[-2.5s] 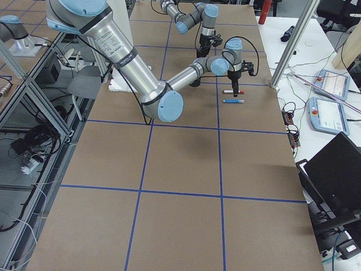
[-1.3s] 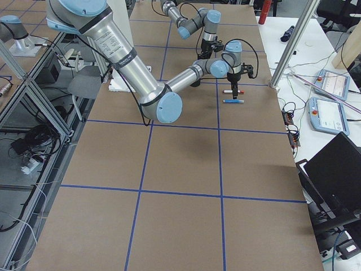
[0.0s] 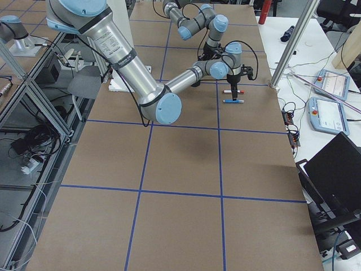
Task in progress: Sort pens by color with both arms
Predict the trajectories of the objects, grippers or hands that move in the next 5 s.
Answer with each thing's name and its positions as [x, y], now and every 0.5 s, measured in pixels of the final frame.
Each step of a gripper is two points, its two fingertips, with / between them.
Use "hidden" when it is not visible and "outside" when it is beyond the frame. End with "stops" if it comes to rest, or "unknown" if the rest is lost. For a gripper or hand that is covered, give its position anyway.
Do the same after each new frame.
green highlighter pen: hidden hidden hidden hidden hidden hidden [197, 54] [203, 49] [210, 42] hidden hidden
robot's left gripper: [205, 64]/[200, 67] [204, 65]/[199, 68] [201, 67]/[197, 69] [200, 68]/[197, 69] [200, 67]/[197, 68] [196, 60]/[194, 61] [196, 48]/[194, 49] [203, 33]/[201, 34] [208, 30]/[207, 31] [213, 33]/[213, 34] [214, 44]/[215, 45]

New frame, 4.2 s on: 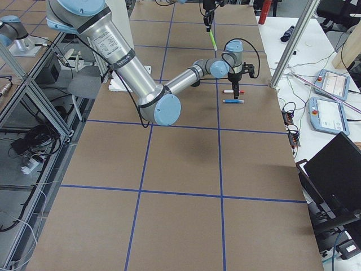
green highlighter pen: [213, 40] hidden hidden hidden hidden [239, 72] [239, 75] [236, 80] [233, 85] stops
robot's left gripper: [209, 31]/[209, 32] [214, 36]/[214, 37] [216, 49]/[217, 50] [228, 65]/[229, 66] [233, 69]/[234, 70] [235, 69]/[236, 71] [234, 71]/[234, 73] [232, 73]/[232, 75] [231, 73]/[232, 75] [230, 70]/[231, 76] [229, 62]/[230, 68]

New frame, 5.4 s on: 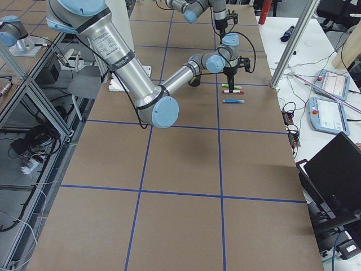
robot's left gripper: [224, 43]/[224, 49] [220, 27]/[219, 33] [217, 22]/[215, 27] [212, 19]/[210, 23] stops
robot's right gripper: [230, 82]/[231, 92] [222, 67]/[222, 76] [215, 56]/[215, 63] [210, 55]/[211, 62] [203, 59]/[206, 65] [201, 62]/[204, 67] [202, 67]/[204, 70] [200, 67]/[202, 70] stops

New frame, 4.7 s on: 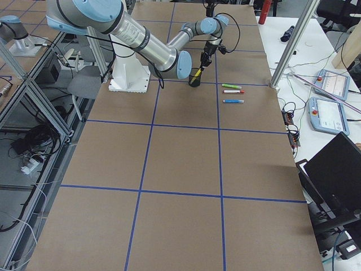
yellow highlighter pen: [196, 76] [196, 70] [200, 66] [213, 66] [227, 66] [231, 68] [233, 70] [235, 73] [232, 76] [228, 79] [228, 79]
robot's right gripper: [200, 70]/[201, 71] [201, 66]/[201, 67] [203, 55]/[203, 56] [213, 50]/[213, 51] [227, 56]/[227, 58] [234, 61]/[234, 62] [238, 61]/[238, 63] [234, 66]/[234, 68] [231, 67]/[230, 69] [231, 64]/[229, 69] [233, 60]/[230, 66]

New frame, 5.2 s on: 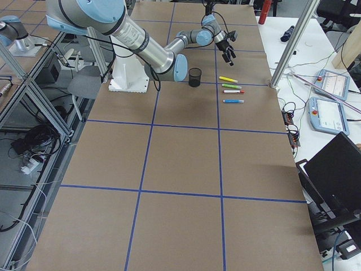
robot's left gripper: [210, 17]/[208, 21] [210, 14]/[208, 18] [213, 3]/[210, 8] outside outside outside outside stops
robot's right gripper: [235, 59]/[233, 66] [241, 65]/[241, 74] [241, 84]/[245, 95] [240, 107]/[247, 120] [234, 136]/[242, 151] [221, 162]/[228, 179] [216, 172]/[220, 192] [214, 173]/[216, 194] [214, 171]/[215, 192] stops

